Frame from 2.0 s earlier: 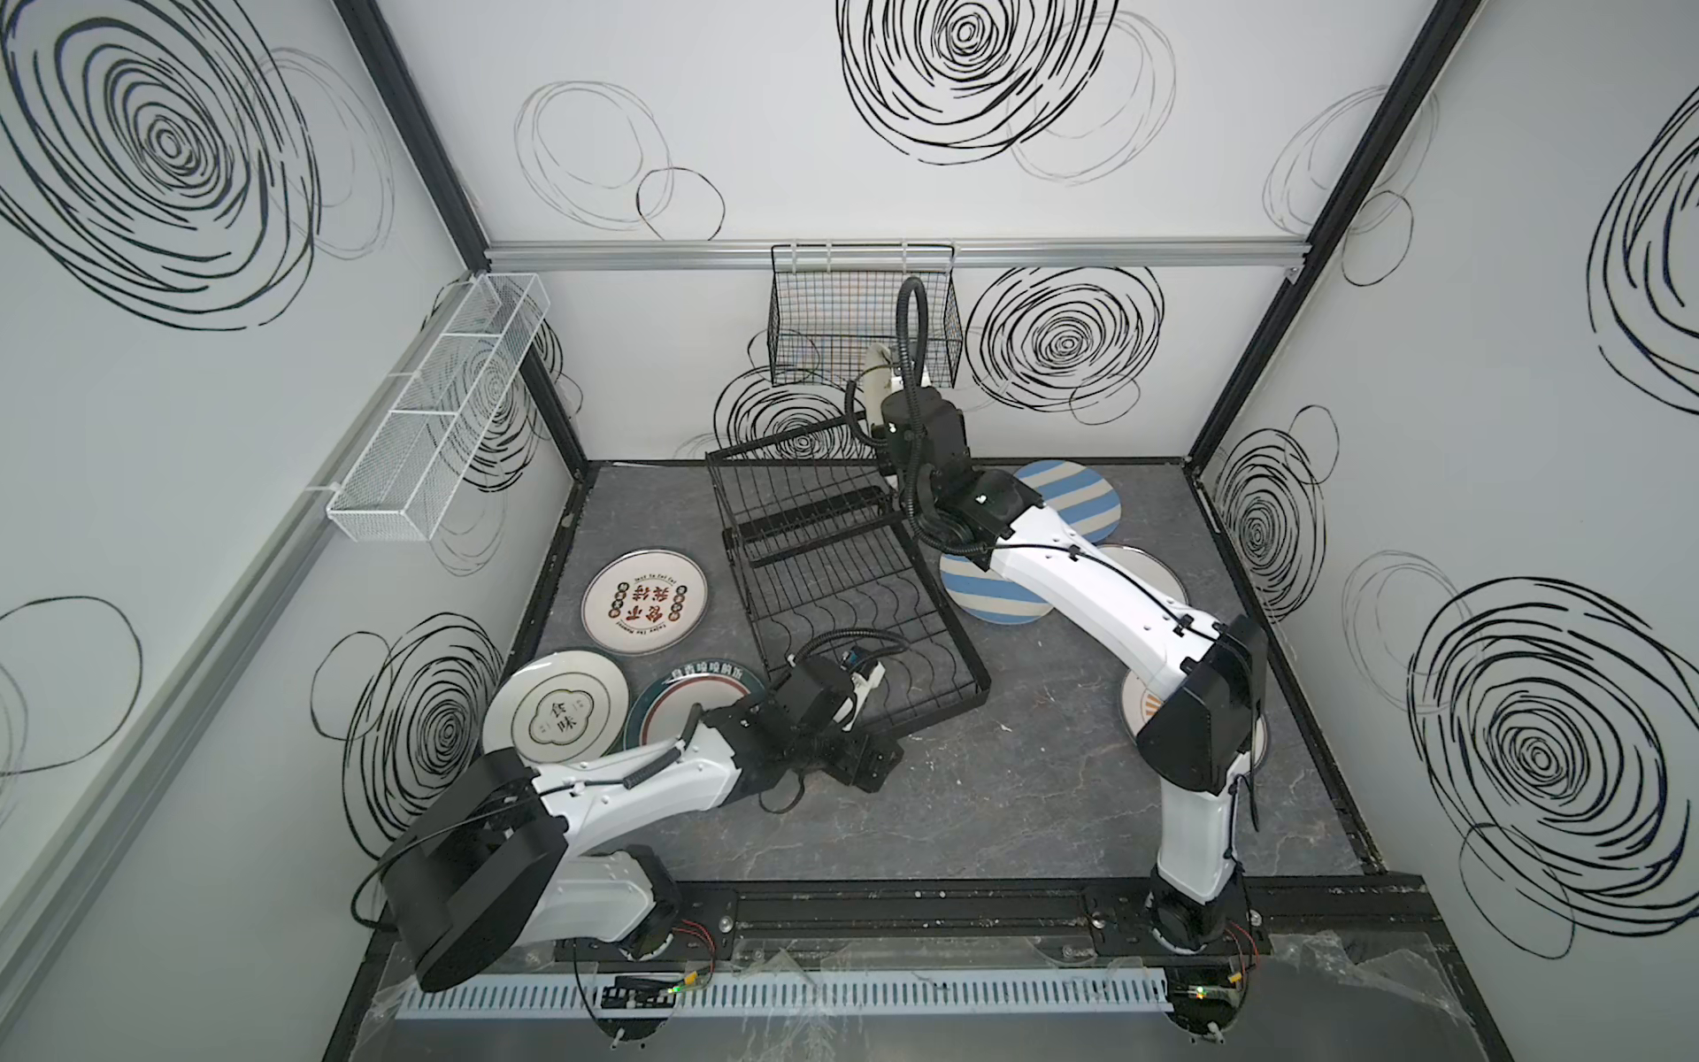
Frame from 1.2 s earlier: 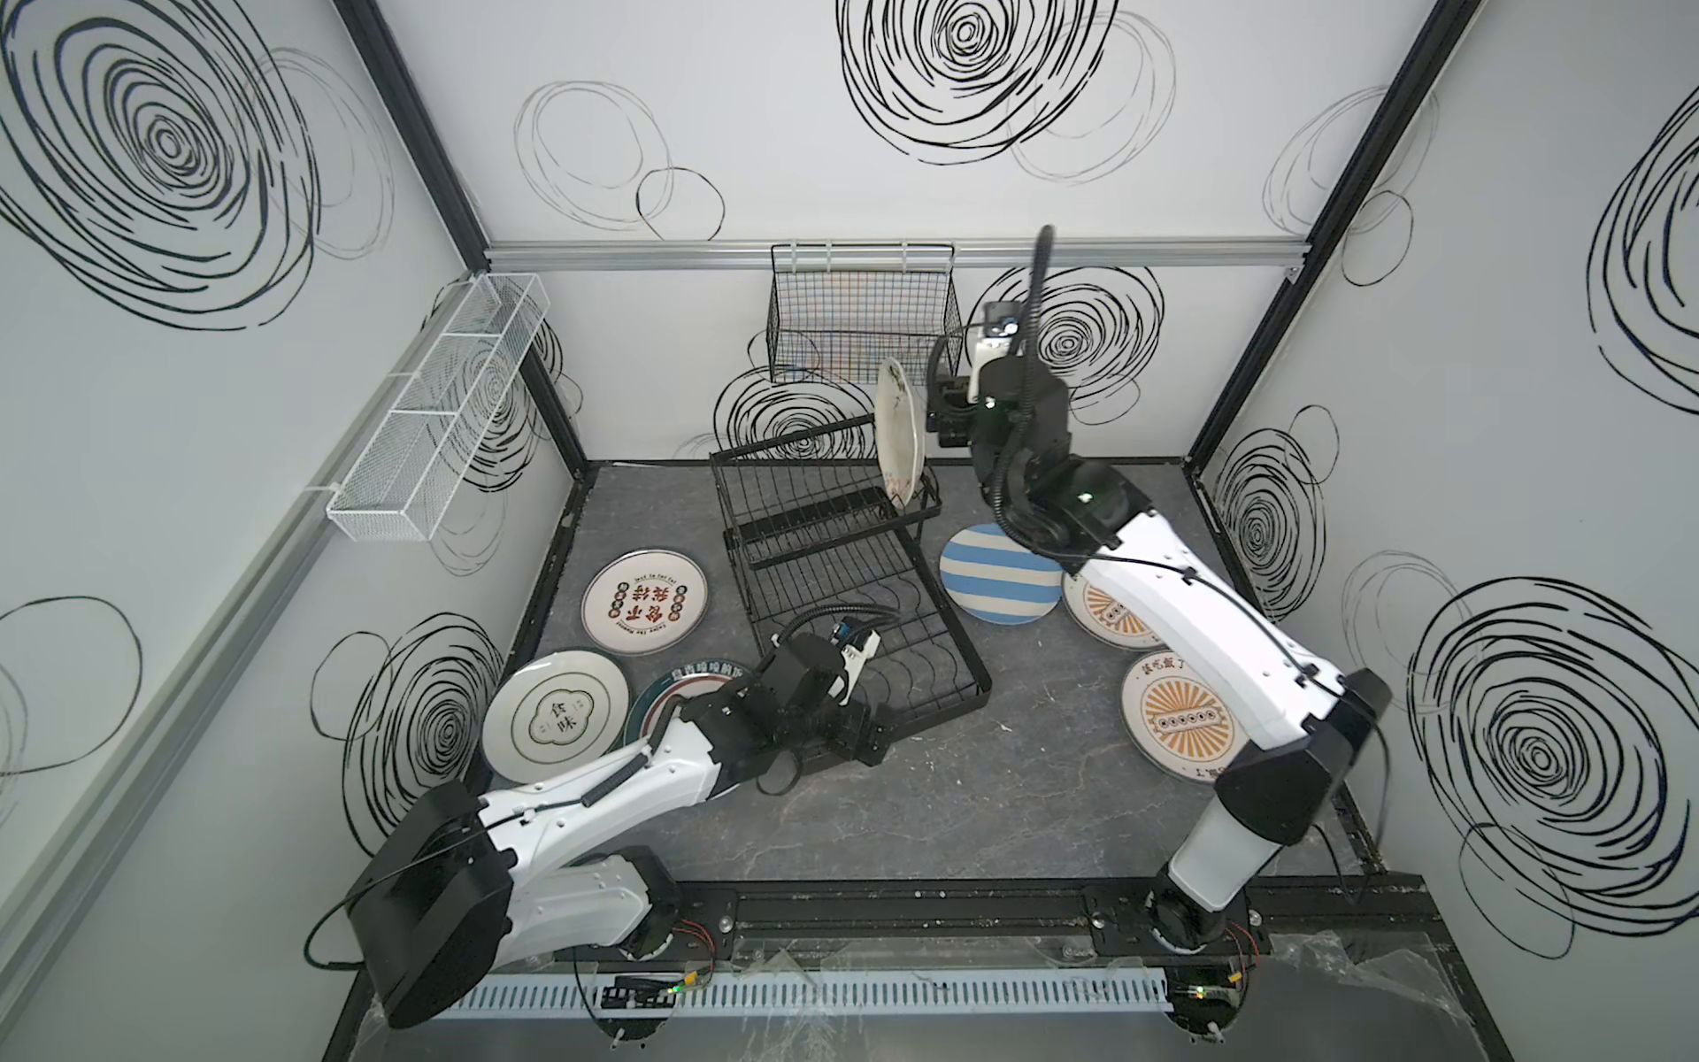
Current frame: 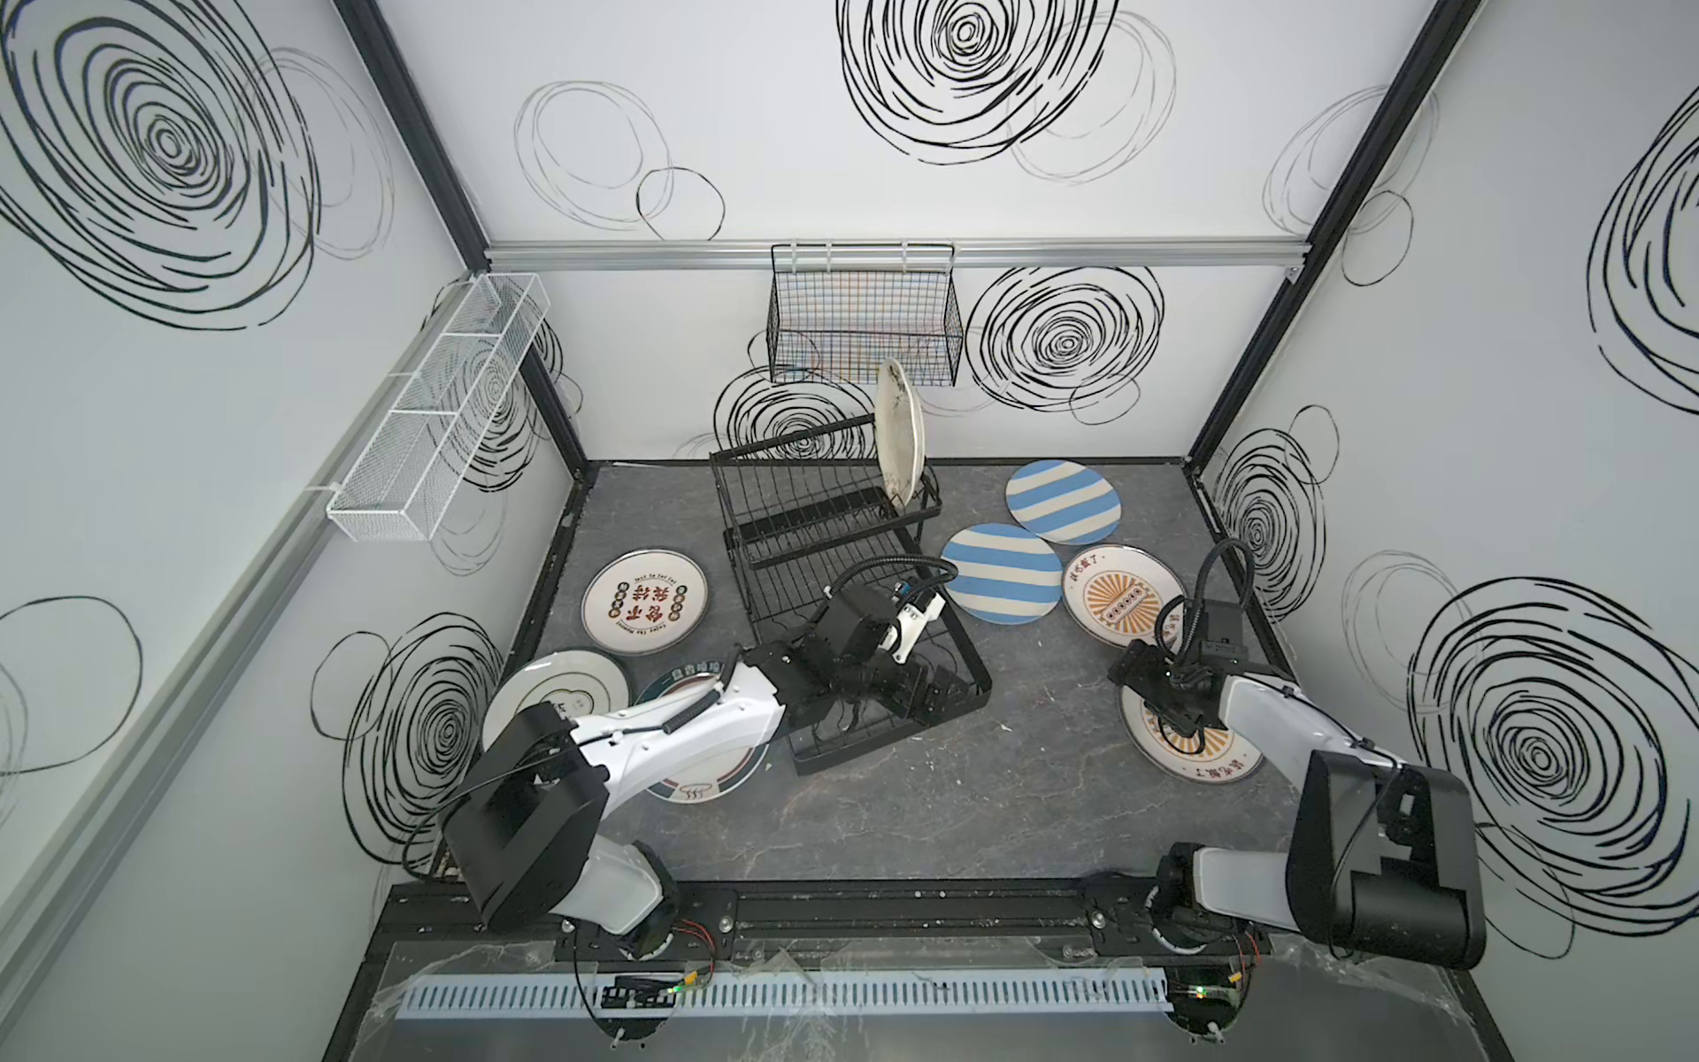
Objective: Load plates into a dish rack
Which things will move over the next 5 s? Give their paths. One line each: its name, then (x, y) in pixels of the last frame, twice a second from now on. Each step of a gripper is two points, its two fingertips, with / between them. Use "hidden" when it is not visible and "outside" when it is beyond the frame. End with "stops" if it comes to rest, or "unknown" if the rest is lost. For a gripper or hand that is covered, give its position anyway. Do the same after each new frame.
orange sunburst plate: (1192, 717) (1158, 717) (1126, 712) (1109, 705) (1094, 699) (1080, 694) (1078, 693) (1078, 693) (1080, 690) (1089, 676) (1110, 615)
robot's left gripper: (917, 659)/(968, 691) (909, 670)/(959, 702) (918, 672)/(968, 705) (917, 670)/(968, 703) (905, 657)/(957, 688) (909, 658)/(960, 691) (909, 662)/(959, 694) (899, 660)/(949, 690) (887, 658)/(938, 685) (869, 665)/(921, 690) (856, 684)/(907, 708)
robot's right gripper: (1108, 671)/(1153, 706) (1060, 660)/(1103, 689) (1040, 633)/(1079, 658) (1027, 657)/(1068, 679) (984, 630)/(1023, 647) (1081, 638)/(1121, 664) (1117, 687)/(1153, 720) (1123, 715)/(1142, 740) (1129, 723)/(1137, 734) (1144, 708)/(1147, 711) (1170, 645)/(1173, 648)

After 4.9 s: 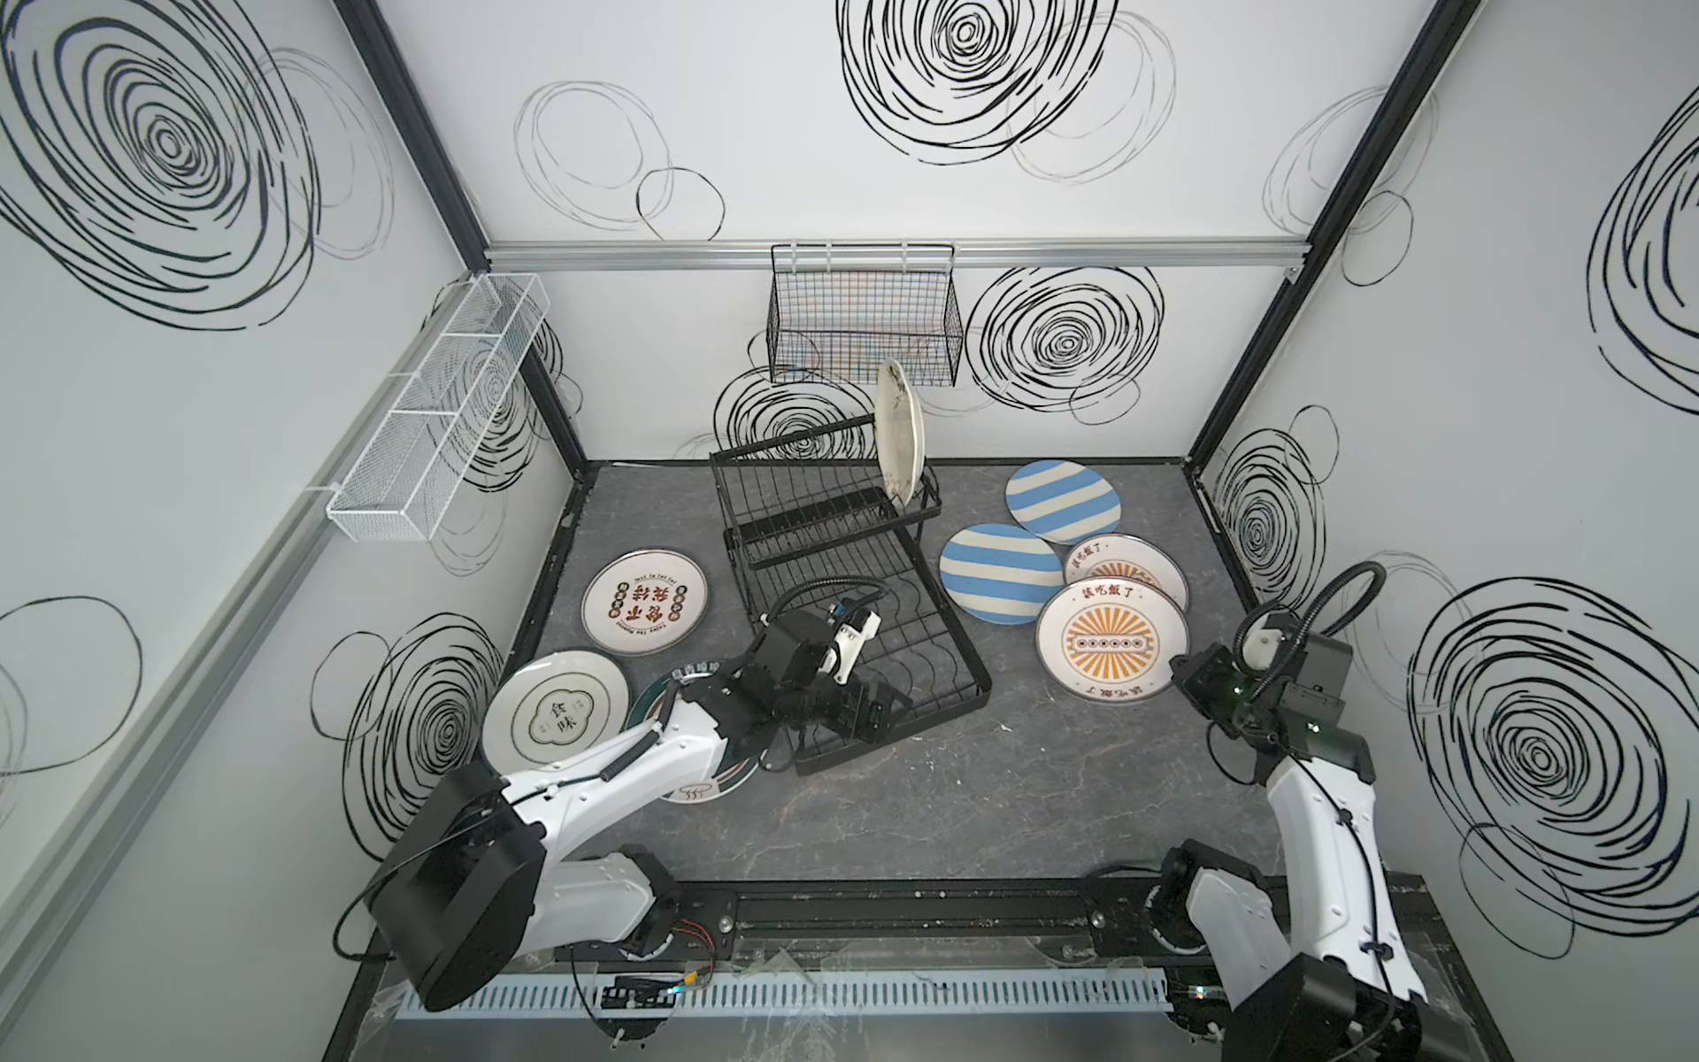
orange sunburst plate: (1112, 637) (1087, 477) (976, 387) (984, 333) (907, 350) (875, 364) (871, 381) (877, 412) (879, 427) (884, 436) (890, 447)
robot's left gripper: (859, 680)/(910, 705) (860, 713)/(912, 742) (828, 693)/(880, 705) (866, 716)/(919, 742) (881, 734)/(933, 770) (915, 764)/(964, 813) (864, 695)/(919, 724) (781, 678)/(834, 683) stops
robot's right gripper: (1169, 660)/(1172, 663) (1148, 481)/(1152, 483) (1033, 385)/(1038, 386) (1066, 343)/(1072, 344) (969, 358)/(976, 357) (929, 375)/(935, 375) (928, 395)/(934, 395) (915, 423)/(920, 422) (929, 420)/(934, 419) (923, 429)/(928, 428) (916, 437)/(920, 435)

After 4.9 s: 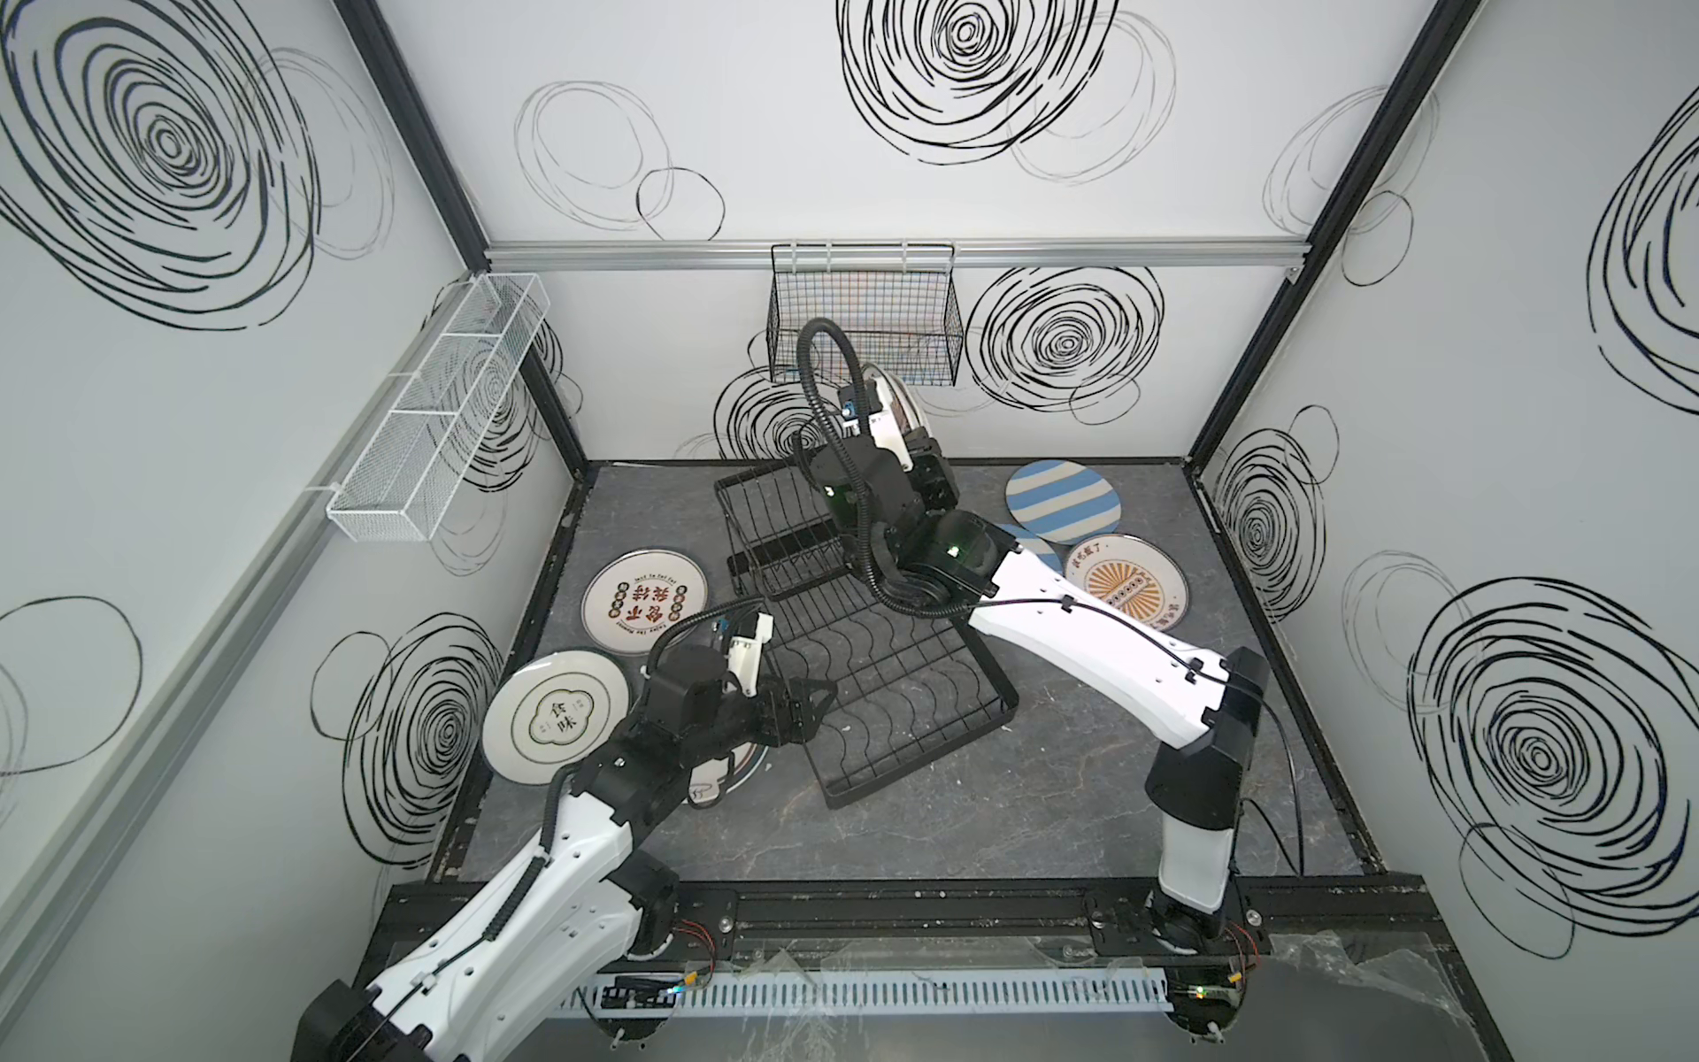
robot's left gripper: (785, 683)/(836, 689) (784, 684)/(836, 691) (779, 674)/(833, 682) (775, 666)/(831, 675) (774, 644)/(833, 657) (838, 671)/(896, 700) (822, 669)/(878, 687) (789, 662)/(843, 670) (767, 661)/(822, 661) (753, 657)/(809, 653) (748, 658)/(803, 652)
robot's right gripper: (919, 433)/(923, 431) (917, 438)/(921, 437) (906, 440)/(920, 437) (893, 442)/(927, 433) (935, 390)/(1004, 382) (1114, 486)/(1171, 504) (1161, 608)/(1192, 643) (1159, 635)/(1177, 668) (1163, 605)/(1179, 635) (1166, 601)/(1175, 619) (1174, 613)/(1176, 616)

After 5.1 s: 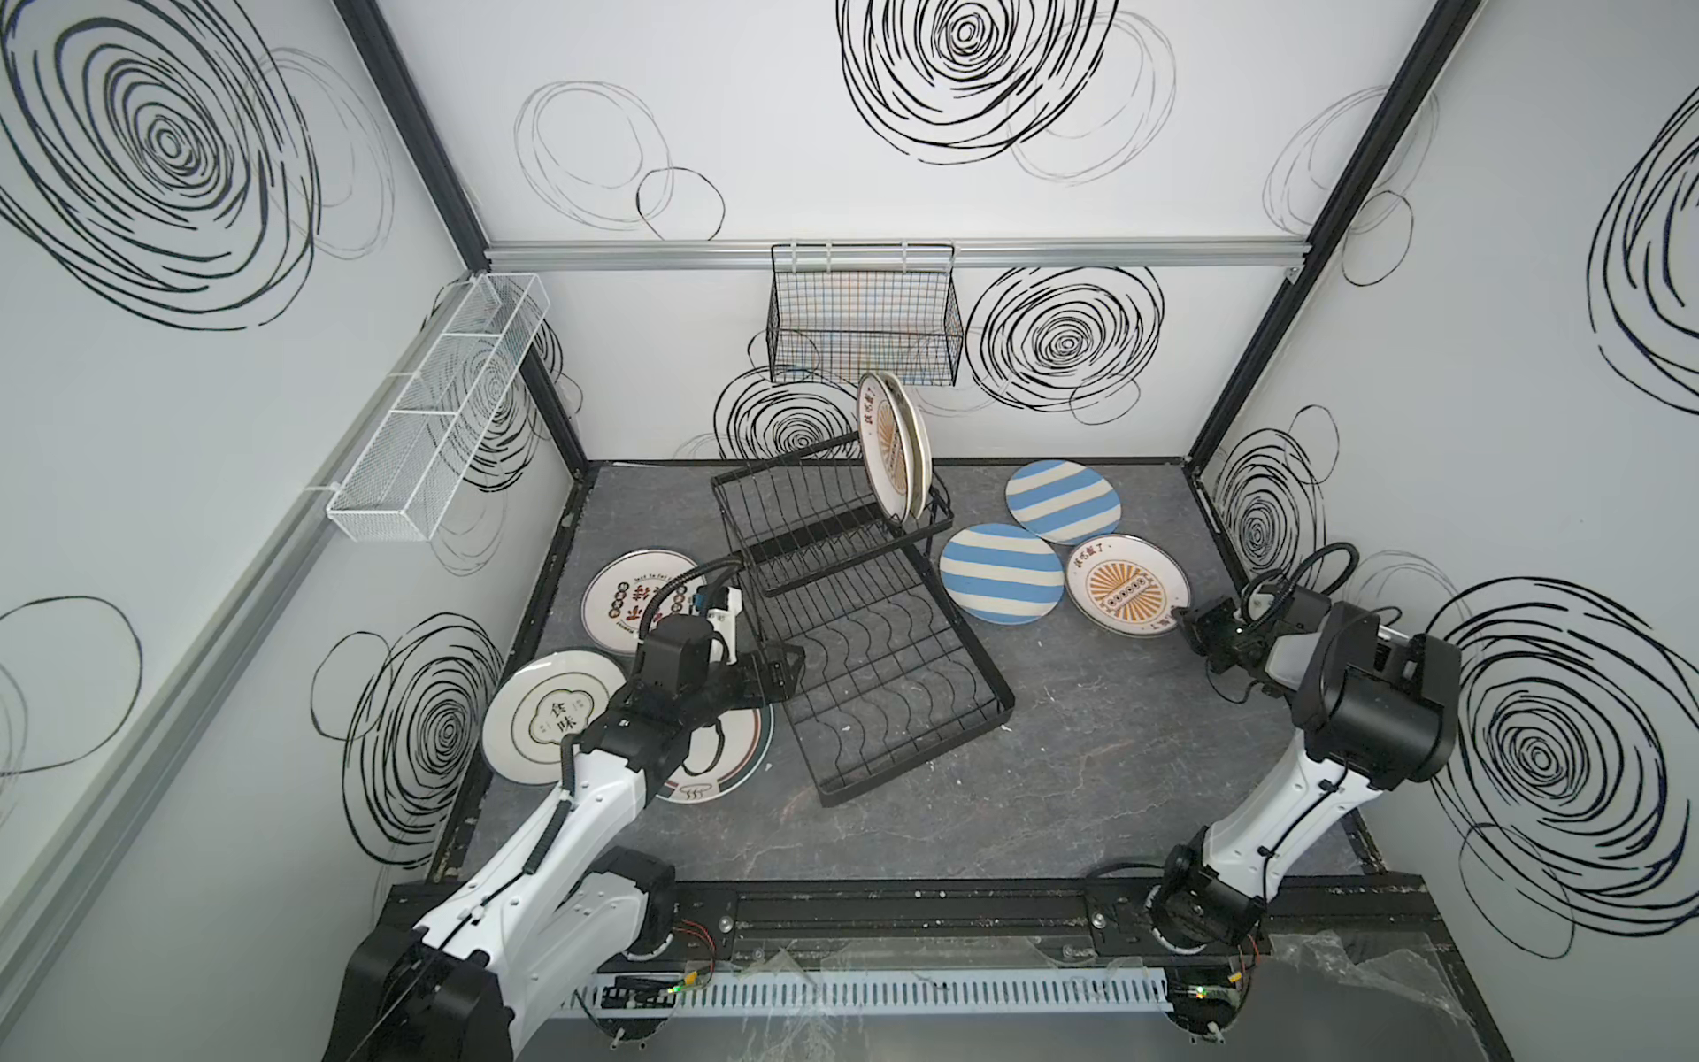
orange sunburst plate: (1128, 584) (1140, 582) (1123, 534) (1036, 437) (933, 376) (881, 394) (871, 421) (867, 436) (869, 446) stops
robot's left gripper: (748, 659)/(803, 652) (748, 661)/(803, 654) (761, 676)/(816, 673) stops
robot's right gripper: (1175, 614)/(1177, 617) (1189, 612)/(1190, 615) (1181, 553)/(1183, 555) (1118, 450)/(1122, 451) (998, 384)/(1003, 384) (918, 417)/(924, 417) (908, 426)/(913, 425) (903, 429)/(907, 429) (899, 438)/(903, 437) stops

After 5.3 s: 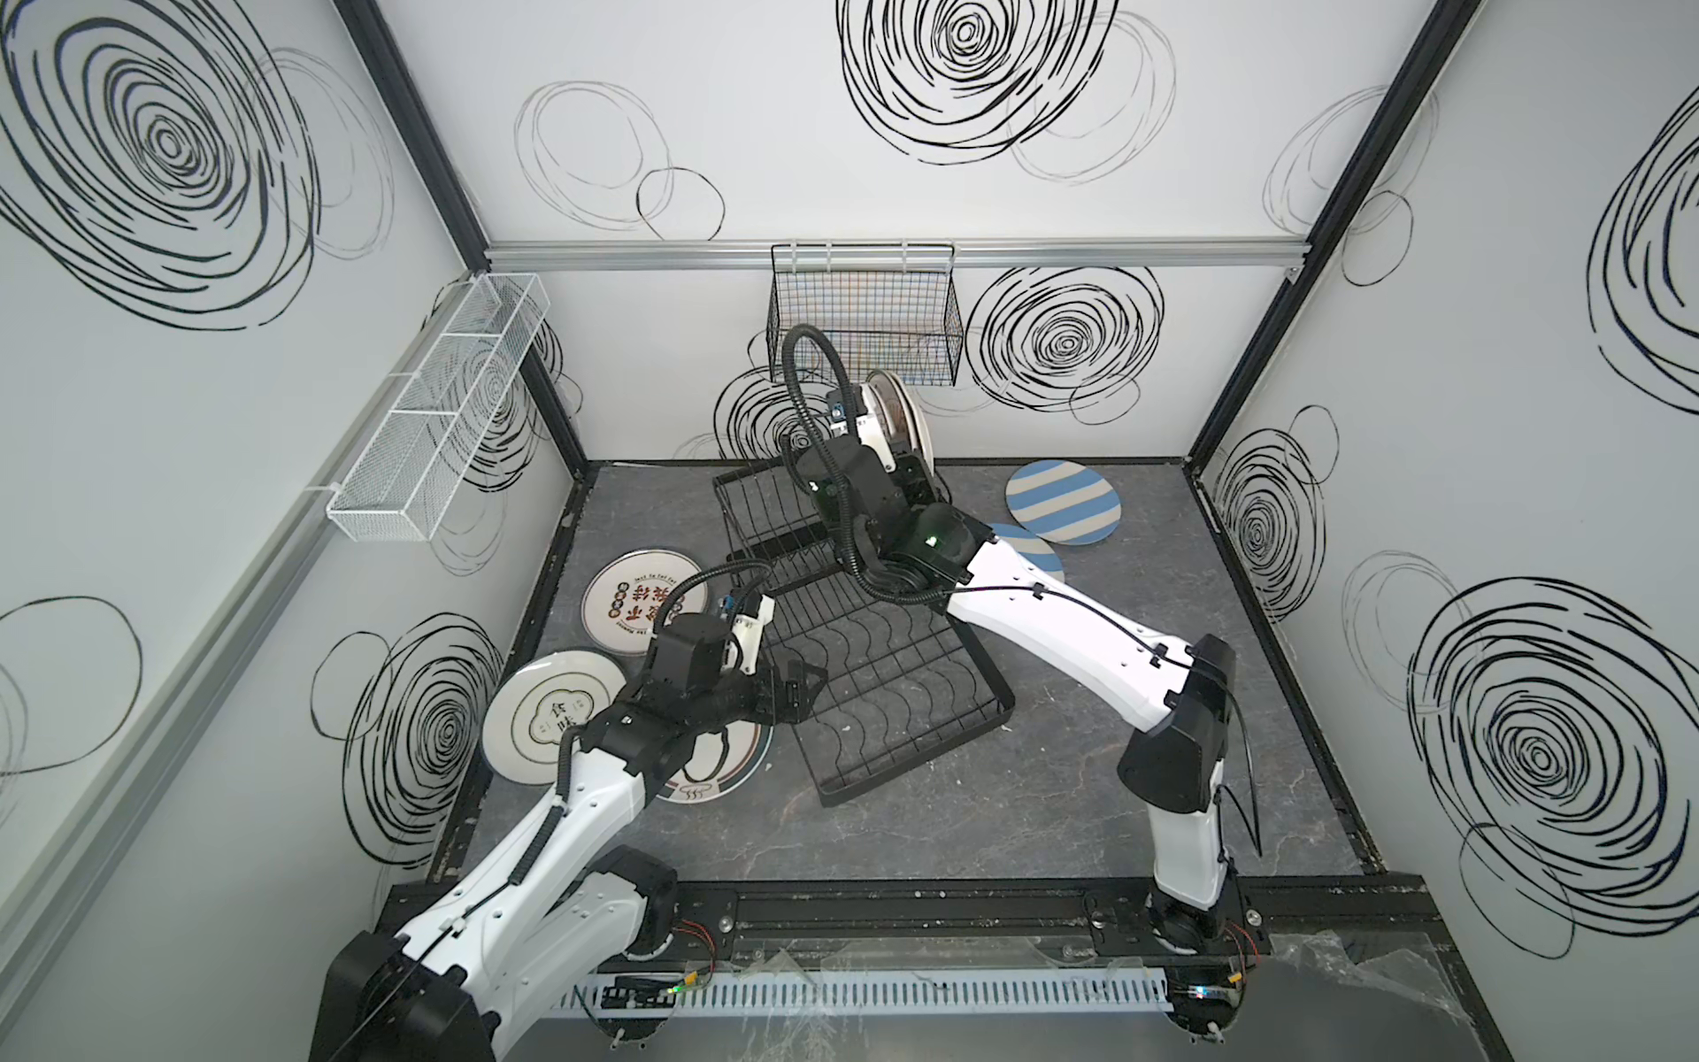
blue striped plate: (1001, 573) (1001, 573) (1001, 573) (1001, 573) (1001, 573) (1001, 573) (1000, 573) (998, 574) (1004, 574) (1033, 563) (1072, 512)
robot's left gripper: (771, 668)/(826, 675) (765, 666)/(820, 672) (757, 666)/(813, 669) (751, 673)/(807, 669) (745, 681)/(800, 672) (738, 680)/(793, 669) (736, 680)/(791, 668) (734, 680)/(789, 667) (734, 680)/(789, 667) (741, 681)/(794, 669) (756, 680)/(810, 674)
robot's right gripper: (888, 442)/(907, 437) (881, 420)/(939, 408) (1081, 468)/(1141, 479) (1083, 580)/(1119, 603) (1047, 591)/(1075, 615) (1044, 578)/(1063, 595) (1046, 580)/(1058, 592) (1047, 582)/(1053, 588) (1059, 588)/(1059, 589) (1089, 565)/(1090, 566) (1130, 517)/(1131, 518)

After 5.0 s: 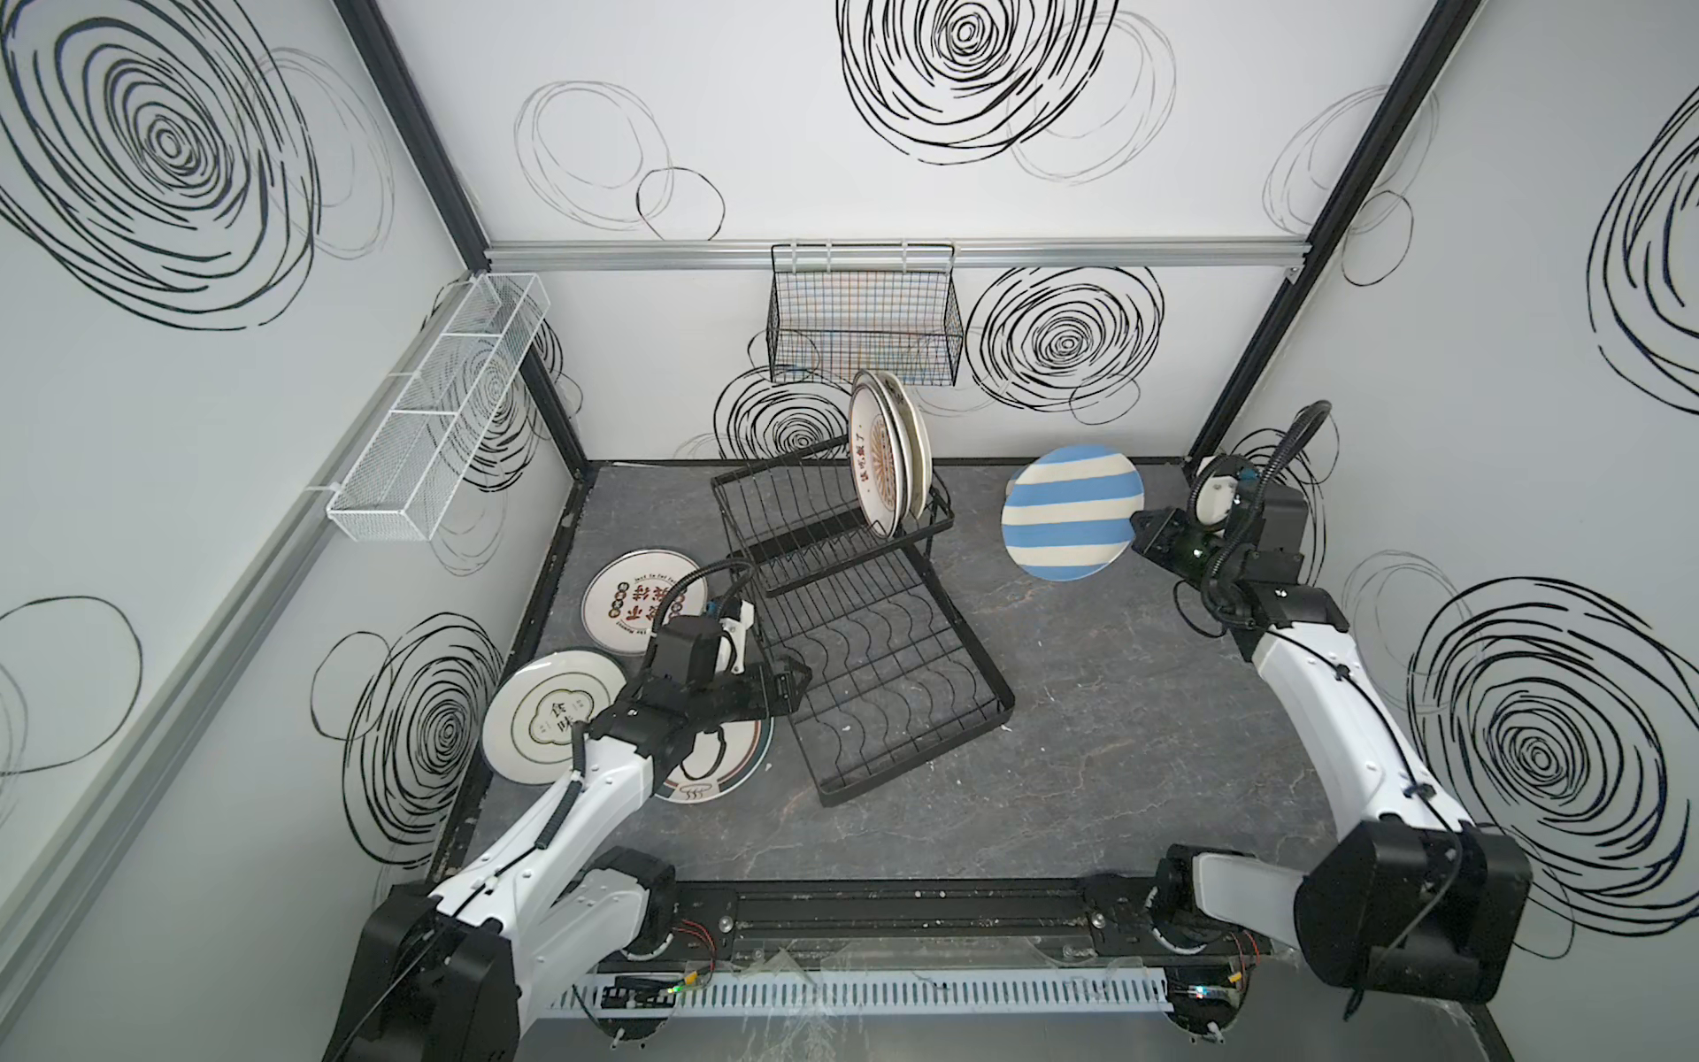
blue striped plate: (1072, 512) (1022, 433) (957, 378) (855, 412) (853, 417) (847, 427) (847, 437) (847, 449) (848, 450) (840, 433) (834, 417)
robot's right gripper: (1130, 517)/(1131, 518) (1132, 436)/(1134, 437) (1030, 375)/(1032, 375) (912, 420)/(914, 419) (894, 431)/(896, 431) (888, 430)/(890, 430) (887, 440)/(889, 440) (886, 449)/(888, 448) (876, 454)/(881, 452) (864, 424)/(865, 424) (867, 424)/(869, 423)

